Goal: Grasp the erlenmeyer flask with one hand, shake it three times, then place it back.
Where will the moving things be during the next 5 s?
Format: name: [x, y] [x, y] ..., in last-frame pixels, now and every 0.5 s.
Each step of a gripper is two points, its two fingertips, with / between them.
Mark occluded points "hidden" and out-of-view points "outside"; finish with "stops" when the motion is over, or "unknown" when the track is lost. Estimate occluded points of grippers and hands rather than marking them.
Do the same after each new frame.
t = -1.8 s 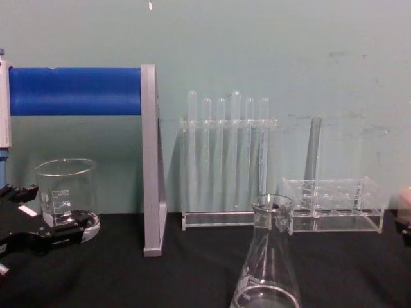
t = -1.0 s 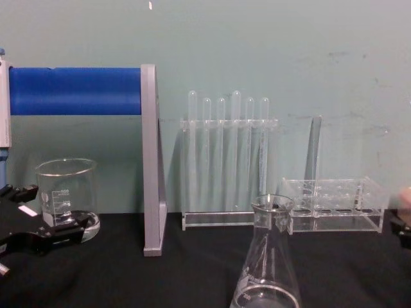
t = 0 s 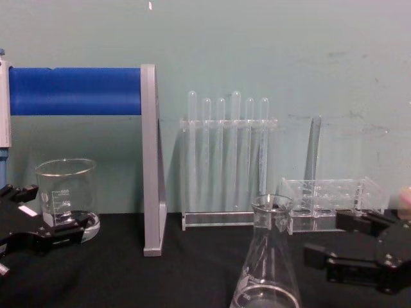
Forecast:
glass erlenmeyer flask: [267, 273] [267, 273] [267, 273] [267, 273] [267, 273] [267, 273] [267, 273] [266, 273] [273, 241] [296, 202] [323, 164]
right gripper: [310, 255]/[341, 220] [272, 245]/[304, 216] [255, 242]/[286, 216] [245, 246]/[276, 218] [246, 244]/[277, 217] [249, 239]/[273, 219] [252, 236]/[271, 221] [253, 236]/[270, 221] [262, 197]/[281, 184] [286, 156]/[309, 147] [313, 117]/[341, 112]

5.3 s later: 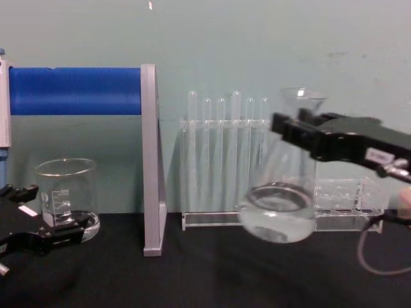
glass erlenmeyer flask: [286, 172] [271, 170] [257, 168] [347, 159] [365, 160] [292, 166] [240, 171] [353, 151] [383, 152] [302, 165] [305, 165]
right gripper: [276, 123]/[302, 117] [260, 121]/[286, 114] [244, 120]/[270, 112] [336, 112]/[359, 106] [356, 113]/[378, 107] [280, 119]/[306, 111] [226, 123]/[252, 115] [339, 105]/[368, 99] [373, 105]/[402, 100] [291, 118]/[317, 110] [292, 118]/[319, 111]

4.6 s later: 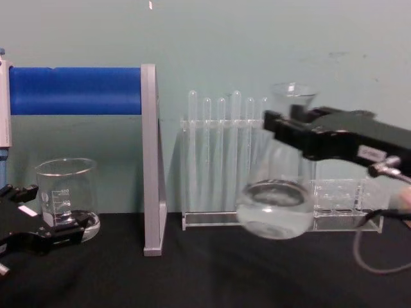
glass erlenmeyer flask: [281, 168] [311, 164] [350, 160] [399, 162] [338, 170] [271, 181] [246, 196] [247, 214] [249, 235] [250, 256] [245, 267]
right gripper: [268, 121]/[294, 113] [298, 117]/[325, 110] [338, 114]/[362, 109] [392, 117]/[403, 111] [326, 123]/[354, 116] [257, 133]/[283, 124] [229, 148]/[254, 137] [230, 167]/[253, 153] [231, 188]/[252, 173] [232, 212]/[251, 197] [227, 226]/[246, 211]

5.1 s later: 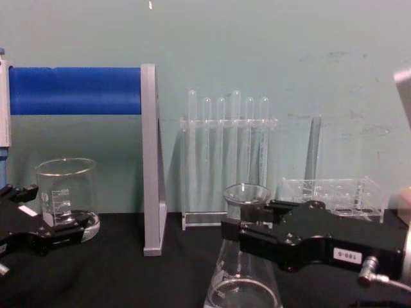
glass erlenmeyer flask: [244, 269] [242, 275] [240, 281] [239, 285] [240, 287] stops
right gripper: [226, 229]/[245, 214] [224, 236]/[243, 220] [222, 243]/[241, 227] [220, 248]/[240, 231] [221, 250]/[241, 233] [221, 253]/[242, 234] [218, 258]/[247, 232] [216, 262]/[250, 228] [222, 269]/[260, 234] [277, 248]/[315, 219] [317, 229]/[358, 206]

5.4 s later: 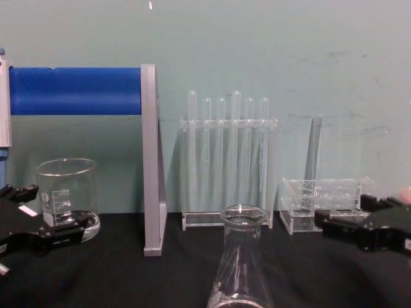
right gripper: [319, 218]/[364, 202] [314, 224]/[359, 208] [309, 230]/[354, 214] stops

